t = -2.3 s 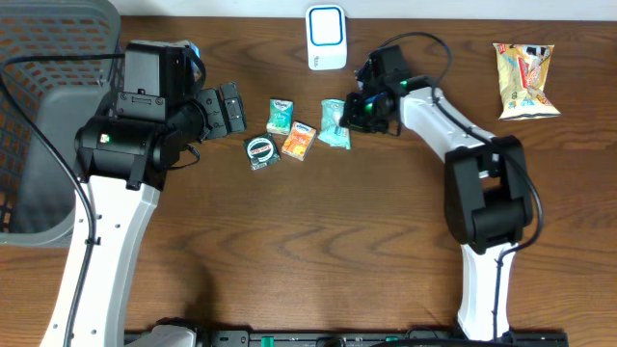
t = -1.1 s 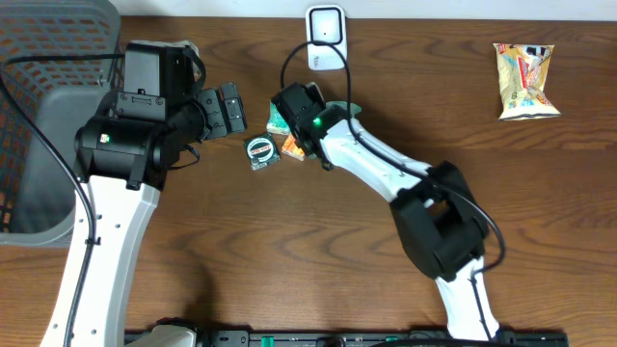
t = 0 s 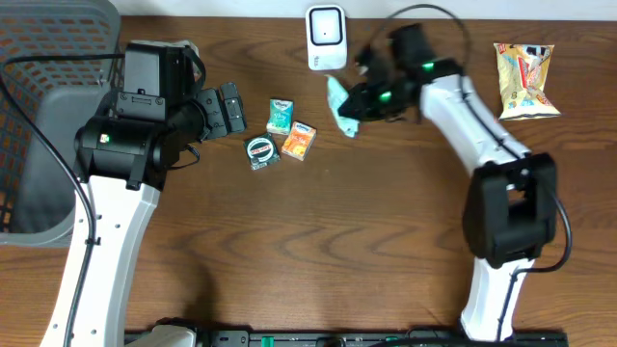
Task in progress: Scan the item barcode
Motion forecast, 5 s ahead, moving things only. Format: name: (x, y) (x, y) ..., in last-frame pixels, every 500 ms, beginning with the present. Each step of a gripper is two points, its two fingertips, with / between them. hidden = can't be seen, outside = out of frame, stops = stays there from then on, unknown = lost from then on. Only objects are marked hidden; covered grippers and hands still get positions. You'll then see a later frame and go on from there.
light teal wipes pack: (342, 106) (358, 128) (371, 146) (375, 147) (379, 148) (397, 146) (416, 143) (421, 143) (422, 138) (416, 136) (402, 131)
right gripper: (343, 106)/(341, 114) (369, 120)/(378, 130) (382, 132)/(400, 144) (375, 130)/(384, 138) (372, 136)/(376, 146) (381, 130)/(387, 137) (396, 129)/(403, 133) (401, 145)/(408, 150) (419, 113)/(433, 122) (426, 128)/(452, 147) (420, 126)/(435, 139)

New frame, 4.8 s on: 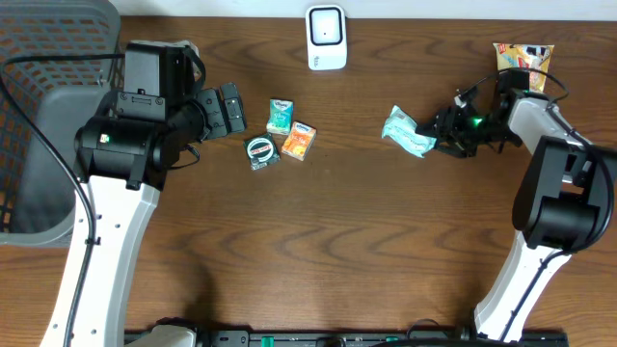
light teal wipes pack: (408, 132) (394, 129) (393, 129) (389, 126) (383, 122) (382, 105) (364, 85) (347, 65) hidden hidden hidden
right gripper: (417, 129)/(435, 147) (423, 120)/(436, 128) (398, 122)/(420, 149) (389, 120)/(408, 143) (392, 120)/(400, 128) (394, 100)/(397, 106) (379, 79)/(381, 85) (363, 59)/(365, 64) (362, 84)/(366, 91) (364, 118)/(371, 129) (351, 132)/(360, 143)

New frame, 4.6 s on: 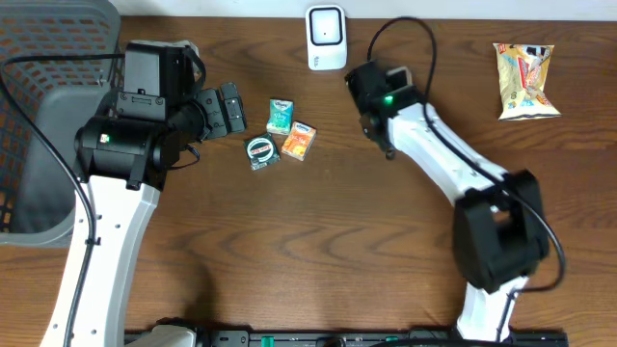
light teal wipes pack: hidden hidden (383, 161) (382, 163) (374, 149) (352, 85) (330, 25) (360, 41) (443, 71) (527, 101) (577, 119)
right gripper: (364, 125)/(372, 137) (348, 134)/(356, 145) (349, 140)/(370, 154) (372, 144)/(400, 162) (376, 135)/(383, 147) (352, 76)/(353, 86) (325, 23)/(328, 30) (353, 39)/(360, 46) (433, 61)/(447, 70) (514, 82)/(534, 94) (528, 94)/(552, 107)

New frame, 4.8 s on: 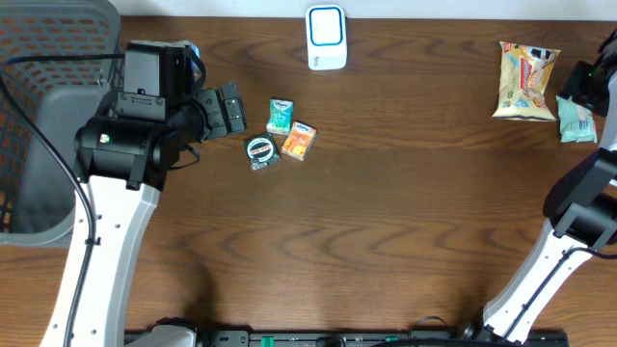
small orange tissue pack: (299, 141) (299, 141) (299, 141) (299, 141) (304, 136) (326, 118) (358, 92) (365, 60) (346, 49) (334, 65) (346, 68)
right gripper: (561, 94)/(588, 109) (463, 94)/(481, 104) (364, 94)/(373, 100) (302, 129)/(319, 139) (306, 135)/(313, 142) (330, 119)/(333, 125) (362, 96)/(364, 101) (369, 65)/(370, 70) (350, 55)/(351, 60) (339, 70)/(340, 75) (351, 71)/(352, 78)

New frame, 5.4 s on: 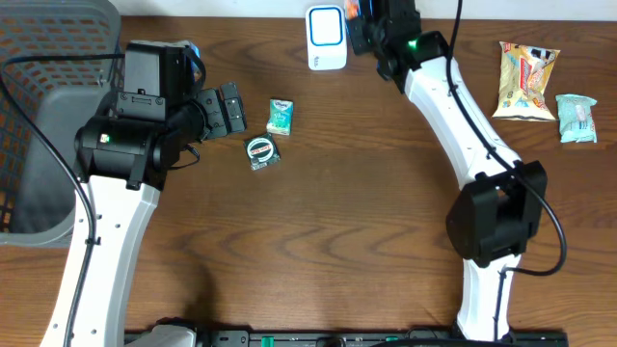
small orange tissue pack: (353, 6) hidden hidden hidden hidden (565, 109) (564, 115) stops
small green tissue pack: (280, 117) (280, 117) (280, 117) (280, 117) (280, 117) (280, 117) (280, 117) (280, 117) (280, 117) (280, 117) (307, 117)
right gripper: (353, 12)/(357, 17) (312, 10)/(317, 15) (309, 17)/(314, 22) (406, 11)/(412, 16) (521, 48)/(527, 55) (551, 93)/(559, 100) (495, 93)/(506, 101) (404, 78)/(414, 88) (312, 64)/(322, 75) (276, 113)/(284, 121) (315, 109)/(317, 121)

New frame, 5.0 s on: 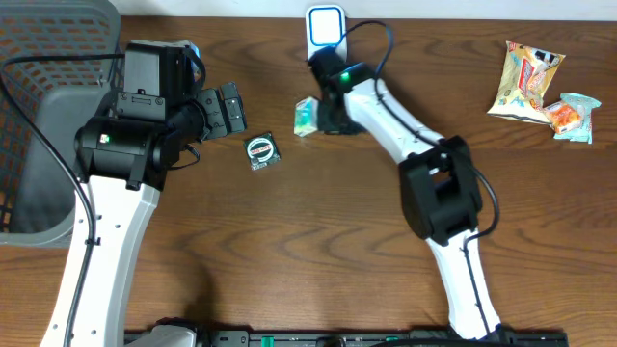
small green tissue pack: (307, 117) (311, 119) (312, 122) (321, 111) (342, 87) (346, 104) (349, 115) hidden hidden hidden hidden
right gripper: (315, 109)/(317, 121) (315, 110)/(318, 121) (313, 112)/(317, 121) (323, 101)/(327, 109) (347, 80)/(352, 86) (351, 95)/(355, 102) (358, 90)/(362, 97) (367, 56)/(373, 62) (376, 22)/(383, 27) (383, 10)/(391, 15) (386, 33)/(396, 40)

